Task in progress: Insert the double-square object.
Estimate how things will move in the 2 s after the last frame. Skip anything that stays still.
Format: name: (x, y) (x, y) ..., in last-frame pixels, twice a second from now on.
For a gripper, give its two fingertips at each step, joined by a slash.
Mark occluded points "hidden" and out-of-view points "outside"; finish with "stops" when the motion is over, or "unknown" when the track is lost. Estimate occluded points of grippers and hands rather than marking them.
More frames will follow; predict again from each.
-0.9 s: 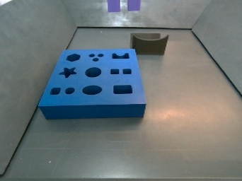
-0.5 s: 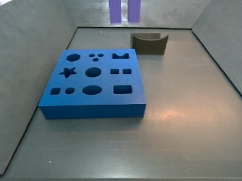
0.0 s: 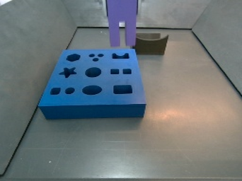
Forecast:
purple double-square peg: (122, 20) (122, 37) (122, 46) (122, 55) (123, 64)
robot gripper: (106, 15)/(138, 14) (108, 37)/(137, 36) (109, 46)/(136, 46) (110, 56)/(136, 56) (110, 65)/(135, 65)

